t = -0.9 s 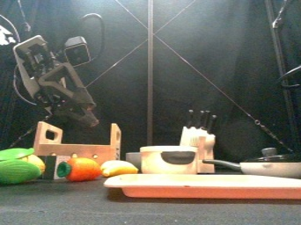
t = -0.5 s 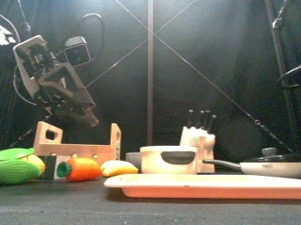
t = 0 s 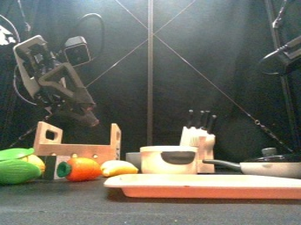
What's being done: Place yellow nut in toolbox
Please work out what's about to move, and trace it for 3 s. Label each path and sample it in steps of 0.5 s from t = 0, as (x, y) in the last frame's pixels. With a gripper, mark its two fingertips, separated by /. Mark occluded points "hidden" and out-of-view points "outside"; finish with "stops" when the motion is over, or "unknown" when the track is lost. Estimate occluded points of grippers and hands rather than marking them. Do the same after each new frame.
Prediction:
yellow toy nut: hidden (251, 99) (174, 78) (125, 86) (102, 110) hidden hidden
robot's left gripper: (92, 111)/(82, 87) (88, 71)/(71, 45) (79, 72)/(68, 49) (76, 83)/(73, 60) (75, 80)/(70, 57) stops
robot's right gripper: outside (248, 82)/(247, 96) (166, 67)/(169, 78) (123, 77)/(128, 83) (100, 102)/(108, 105) (97, 109)/(110, 114) (97, 110)/(110, 114)

